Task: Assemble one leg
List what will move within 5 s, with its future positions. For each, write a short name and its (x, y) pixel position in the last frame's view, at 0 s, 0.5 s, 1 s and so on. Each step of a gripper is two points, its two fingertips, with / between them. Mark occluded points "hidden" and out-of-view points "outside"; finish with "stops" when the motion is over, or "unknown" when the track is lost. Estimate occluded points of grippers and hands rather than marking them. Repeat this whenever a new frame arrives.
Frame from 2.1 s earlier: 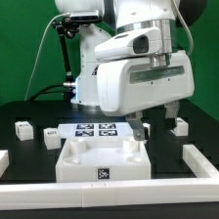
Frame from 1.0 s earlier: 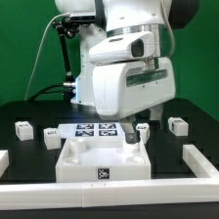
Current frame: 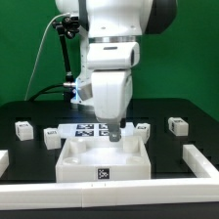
white square tabletop: (103, 159) (103, 159) (103, 159) (103, 159) (103, 159) (102, 159) (98, 160) (99, 160) (107, 162) (124, 162) (142, 165)
gripper: (120, 143)/(124, 132) (108, 135)/(114, 124) (105, 136)/(109, 126) (106, 144)/(109, 132) (104, 152)/(107, 139) (104, 152)/(107, 142) (105, 147)/(106, 146) (105, 147)/(106, 146) (113, 149)/(113, 148) (117, 149)/(117, 148) (140, 151)/(139, 150)

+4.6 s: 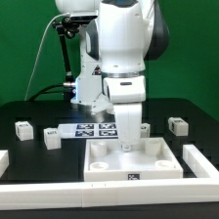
white square tabletop: (130, 162) (145, 166) (150, 168) stops
gripper: (123, 149)/(122, 148) (143, 152)/(142, 151) (144, 154)/(144, 153) (146, 159)/(142, 149) (146, 160)/(141, 148) (150, 132)/(150, 123) (150, 127)/(154, 118) (148, 123)/(170, 117) (169, 117)/(196, 114) (168, 116)/(196, 114) (168, 114)/(194, 112)

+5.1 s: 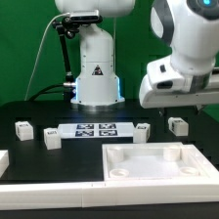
white table leg with tags: (179, 127) (179, 127) (179, 127) (179, 127) (179, 127) (180, 115) (181, 104) (181, 98) (184, 101) (187, 103) (190, 110)
gripper: (167, 115)/(194, 113) (166, 121)/(192, 118) (167, 125)/(192, 123) (170, 125)/(189, 124) (174, 124)/(185, 124) (171, 106)/(183, 105) (175, 99)/(188, 98) (174, 95)/(187, 93) (181, 89)/(195, 87) (178, 101)/(192, 99) (179, 102)/(192, 100)

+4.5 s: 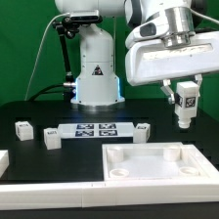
white table leg with tags: (187, 103) (190, 110) (193, 116) (194, 124) (192, 135) (192, 142) (191, 149) (189, 152) (188, 151) stops
gripper: (178, 101)/(192, 99) (179, 102)/(192, 100) (185, 112)/(199, 110) (185, 119)/(199, 117) (183, 132)/(197, 129) (180, 141)/(195, 138) (180, 150)/(195, 147) (180, 151)/(195, 148) (171, 152)/(203, 146) (170, 145)/(203, 140) (173, 143)/(206, 135)

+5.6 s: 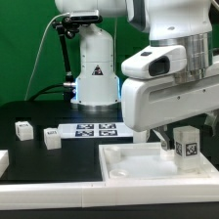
gripper: (172, 148)/(205, 136) (181, 145)/(196, 140) (179, 145)/(197, 142) (180, 143)/(197, 145) (183, 142)/(195, 146) (179, 139)/(206, 148) (173, 143)/(214, 143) (175, 147)/(214, 141) (180, 147)/(204, 142) (182, 146)/(200, 144) (182, 145)/(198, 148)

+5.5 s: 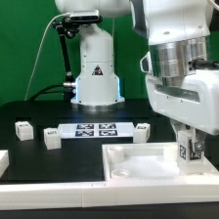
gripper: (186, 144)/(196, 149) (179, 141)/(207, 151) (175, 145)/(217, 147) (172, 149)/(212, 144) (177, 148)/(201, 145) (180, 147)/(199, 147) (181, 146)/(197, 149) (185, 145)/(194, 150) (184, 145)/(195, 151) (176, 143)/(209, 150) (173, 146)/(216, 147)

